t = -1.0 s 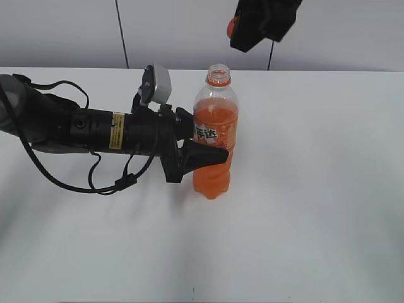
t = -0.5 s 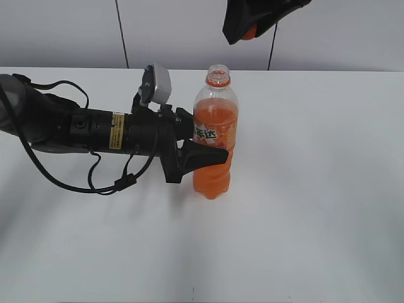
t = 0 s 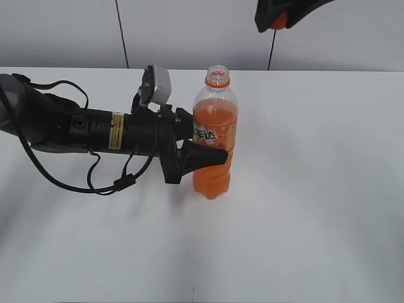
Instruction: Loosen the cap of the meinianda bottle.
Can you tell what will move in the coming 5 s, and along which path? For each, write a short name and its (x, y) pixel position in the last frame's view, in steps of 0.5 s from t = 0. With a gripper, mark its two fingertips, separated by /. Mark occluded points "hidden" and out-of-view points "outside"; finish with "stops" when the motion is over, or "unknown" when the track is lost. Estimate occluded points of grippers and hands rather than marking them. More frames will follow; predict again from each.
orange bottle cap: (278, 20) (342, 12) (361, 28) (317, 76) (314, 122) (311, 161) (309, 170) stops
left gripper: (227, 156)/(225, 129) (227, 157)/(225, 129) (227, 159)/(225, 131) (227, 160)/(225, 131) (227, 160)/(225, 131) (227, 160)/(225, 131) (225, 160)/(223, 131) (209, 163)/(206, 131) (167, 168)/(166, 137) (113, 107)/(93, 84) (66, 93)/(45, 88)
right gripper: (261, 30)/(290, 26) (325, 22)/(353, 20) (345, 37)/(372, 37) (305, 83)/(328, 83) (302, 128)/(324, 129) (300, 165)/(323, 166) (293, 166)/(330, 166) (296, 139)/(335, 139) (303, 104)/(344, 106) (313, 60)/(355, 56) outside

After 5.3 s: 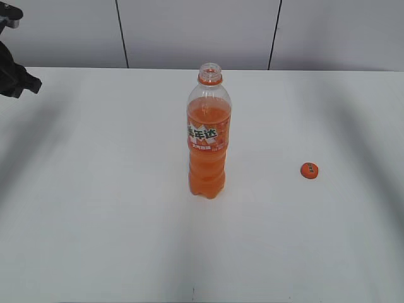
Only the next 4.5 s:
left gripper: (39, 86)/(19, 92) (22, 71)/(35, 41) (20, 70)/(30, 28) outside outside outside outside outside outside outside

